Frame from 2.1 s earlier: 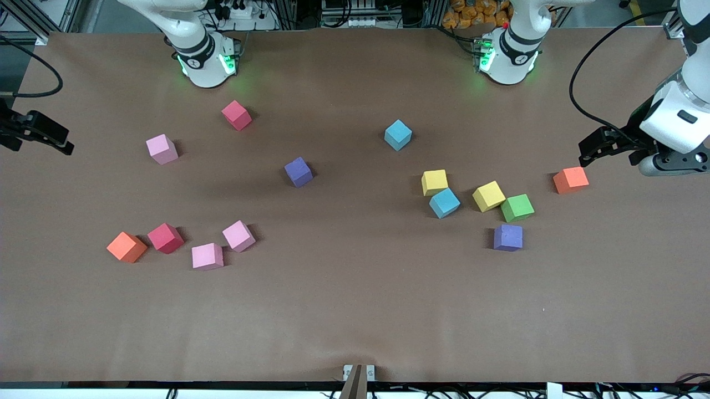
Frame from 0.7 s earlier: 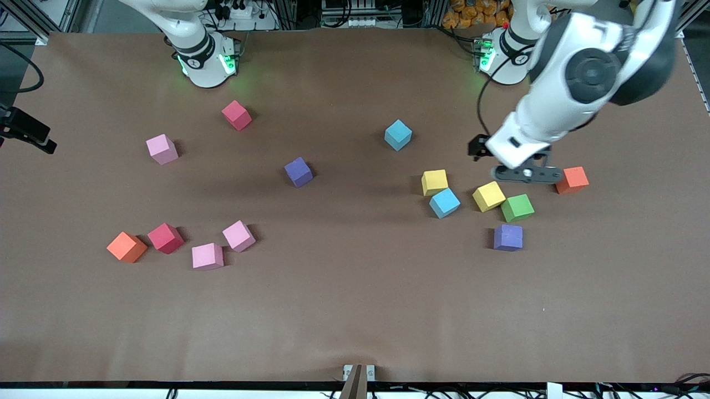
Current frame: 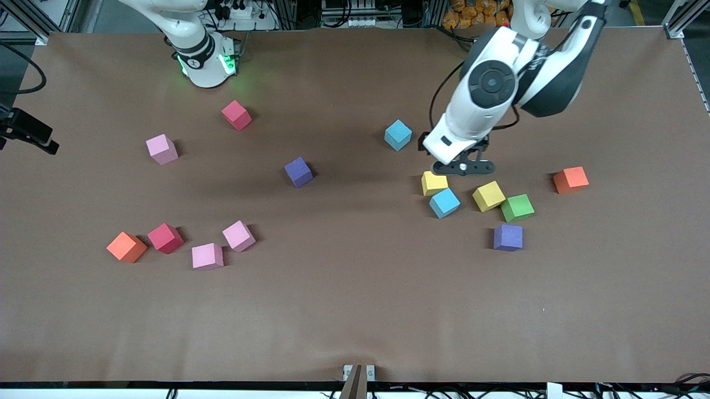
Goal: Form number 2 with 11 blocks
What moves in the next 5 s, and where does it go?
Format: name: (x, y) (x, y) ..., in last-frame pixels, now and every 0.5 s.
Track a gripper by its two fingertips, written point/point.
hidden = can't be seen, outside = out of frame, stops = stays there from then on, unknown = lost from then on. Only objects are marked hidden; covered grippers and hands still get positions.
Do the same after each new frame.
robot's left gripper: (429, 152)/(464, 152) (405, 149)/(438, 147) (398, 149)/(428, 146) (394, 151)/(422, 143) (383, 148)/(407, 135) (382, 147)/(404, 132) (384, 143)/(405, 127) (388, 142)/(409, 126) (390, 141)/(410, 125) (388, 142)/(402, 133) (364, 135)/(380, 132)
robot's right gripper: (8, 146)/(56, 151) (9, 147)/(57, 151) (11, 147)/(59, 151) (20, 151)/(68, 154) (38, 164)/(85, 166) (61, 184)/(104, 184) (144, 240)/(181, 236) (166, 254)/(199, 249) (209, 248)/(240, 239) (217, 243)/(245, 233) (214, 242)/(243, 232)

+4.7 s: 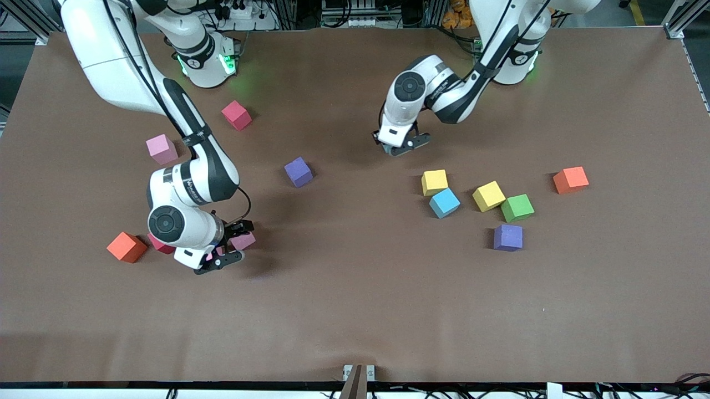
robot's left gripper: (383, 142)/(397, 136) (355, 133)/(370, 131) (337, 121)/(352, 121) (340, 113)/(355, 114) (343, 120)/(358, 120) (336, 122)/(361, 120) (333, 118)/(361, 115) (367, 142)/(397, 135) (416, 165)/(447, 152) (431, 173)/(461, 160) (435, 180)/(464, 167)
robot's right gripper: (218, 241)/(247, 231) (213, 241)/(242, 230) (221, 239)/(249, 228) (223, 239)/(251, 229) (224, 239)/(251, 229) (225, 241)/(253, 231) (230, 243)/(251, 235) (234, 246)/(252, 239) (242, 236)/(258, 228) (282, 212)/(298, 200) (324, 166)/(335, 152)

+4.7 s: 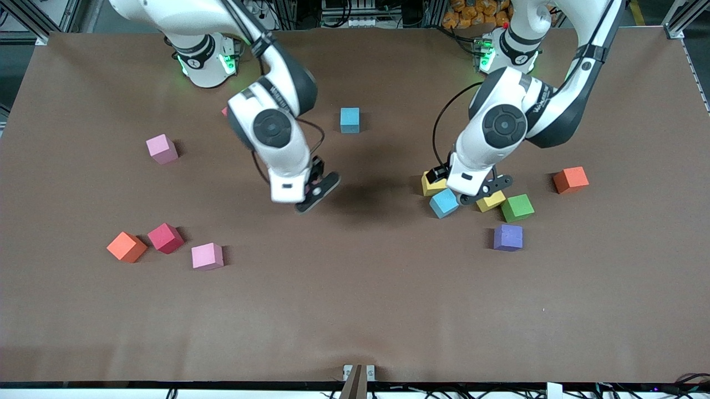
robot's left gripper: (435, 179)/(465, 165) (433, 178)/(462, 167) (438, 177)/(468, 168) (443, 180)/(473, 170) (441, 179)/(471, 173) (437, 179)/(468, 175) (427, 175)/(458, 173) (419, 175)/(449, 175) (421, 177)/(450, 176) stops
robot's right gripper: (299, 195)/(313, 182) (336, 148)/(346, 134) (336, 130)/(342, 115) (328, 132)/(332, 117) (322, 128)/(325, 113) (324, 127)/(325, 113) (327, 126)/(328, 111) (328, 126)/(329, 112) stops

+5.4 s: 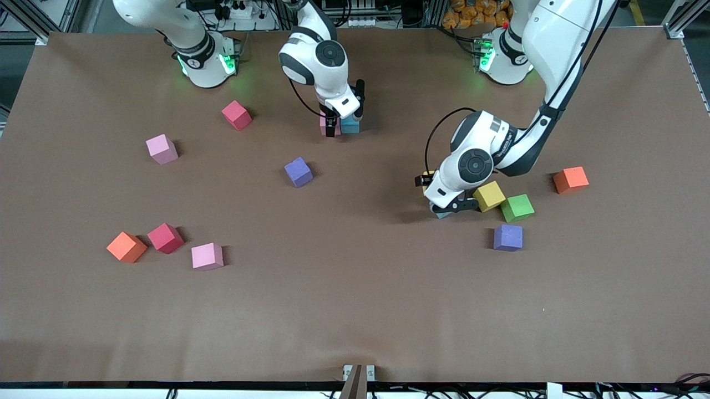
yellow block: (435, 182) (435, 182) (433, 182) (422, 172) (412, 163) (403, 155) (393, 146) (385, 139) (379, 132) (376, 126) (376, 125)
robot's left gripper: (423, 183)/(451, 179) (422, 185)/(448, 180) (426, 187)/(443, 182) (420, 178)/(435, 169) (408, 169)/(419, 156) (401, 164)/(410, 148) (390, 155)/(397, 139) (383, 148)/(389, 132) (376, 140)/(379, 124) (376, 136)/(377, 120) (375, 134)/(375, 118)
robot's right gripper: (331, 134)/(333, 111) (330, 132)/(332, 108) (329, 129)/(331, 105) (328, 127)/(331, 102) (294, 171)/(308, 145) (228, 220)/(253, 196) (169, 250)/(200, 231) (171, 257)/(201, 240) (147, 262)/(178, 249) (165, 271)/(195, 262) (186, 269)/(217, 261)

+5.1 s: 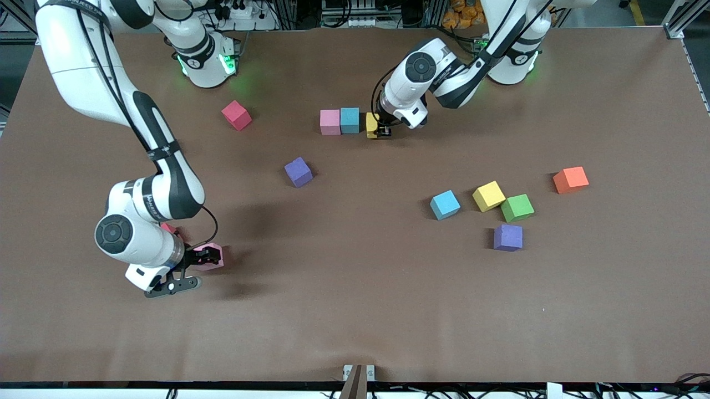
pink block: (207, 256) (207, 256) (207, 256) (207, 257) (212, 259) (223, 257) (231, 252) (236, 250) (252, 243) (275, 231) (282, 226)
robot's right gripper: (185, 269)/(215, 261) (185, 267)/(214, 260) (188, 266)/(218, 260) (195, 265)/(215, 261) (199, 267)/(219, 262) (215, 264)/(234, 260) (221, 260)/(240, 256) (225, 258)/(243, 254) (243, 251)/(262, 247) (263, 241)/(283, 236) (270, 235)/(290, 230)

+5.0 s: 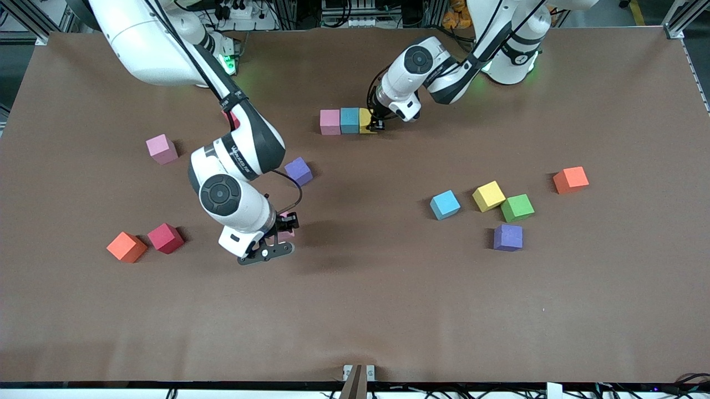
pink block: (282, 226) (284, 222) (288, 218) (302, 211) hidden hidden hidden hidden hidden hidden hidden
robot's left gripper: (368, 128)/(367, 113) (369, 131)/(368, 108) (367, 133)/(366, 108) (367, 131)/(367, 107) (376, 152)/(376, 126) (409, 191)/(414, 163) (432, 216)/(441, 187) (456, 228)/(472, 203) (465, 231)/(487, 211) (458, 221)/(484, 203) (453, 211)/(480, 195)
robot's right gripper: (270, 235)/(290, 230) (270, 231)/(289, 225) (273, 228)/(292, 224) (289, 219)/(308, 215) (309, 208)/(328, 205) (312, 205)/(331, 203) (343, 173)/(361, 171) (353, 159)/(370, 157) (358, 153)/(375, 150) (361, 145)/(377, 143) (361, 145)/(377, 143)

